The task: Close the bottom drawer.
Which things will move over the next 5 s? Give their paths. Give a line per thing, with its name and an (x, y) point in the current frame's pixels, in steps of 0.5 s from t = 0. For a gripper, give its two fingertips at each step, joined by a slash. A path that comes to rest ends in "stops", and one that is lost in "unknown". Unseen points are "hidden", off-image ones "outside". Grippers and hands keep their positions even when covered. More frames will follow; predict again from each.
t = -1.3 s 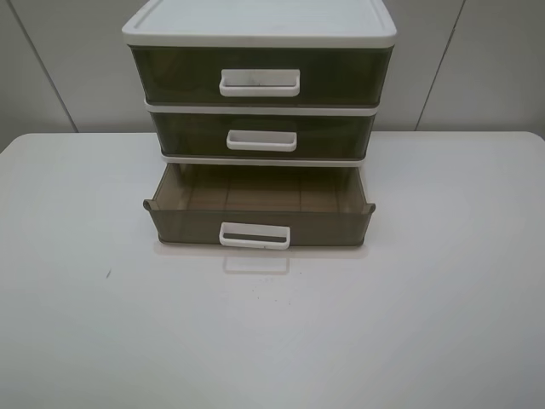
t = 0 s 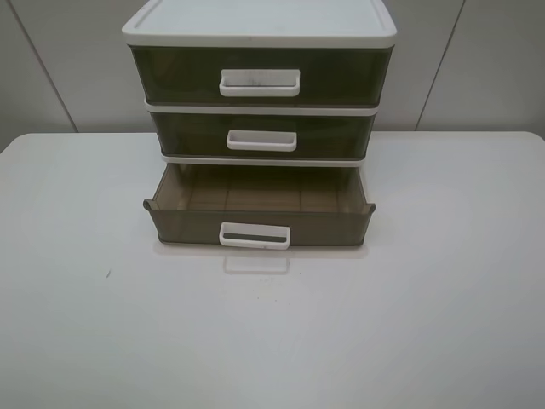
translucent olive drawer with white handle: (259, 204) (259, 204) (259, 204) (259, 204) (259, 204) (259, 204) (259, 204) (259, 202) (262, 199) (263, 194) (263, 189)
black robot gripper: outside outside outside (281, 204)/(286, 195) (224, 222)/(231, 217) (244, 211)/(252, 208) (255, 214)/(264, 212) (260, 219)/(269, 217) (264, 219)/(274, 218) (263, 211)/(272, 210) (258, 202)/(267, 201)

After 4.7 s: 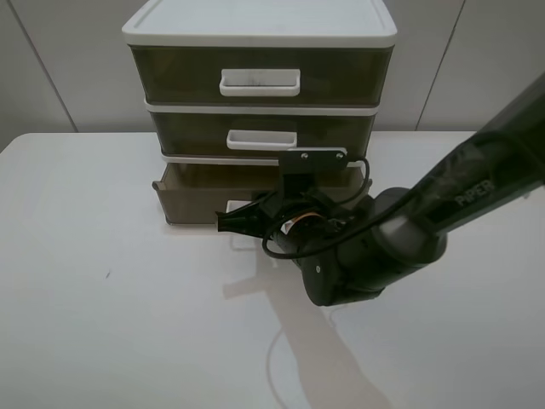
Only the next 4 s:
black robot gripper: (260, 206)/(269, 205) (256, 199)/(266, 198) (251, 186)/(261, 185) (247, 175)/(257, 174) (280, 173)/(287, 168) (441, 158)/(446, 148) outside outside outside

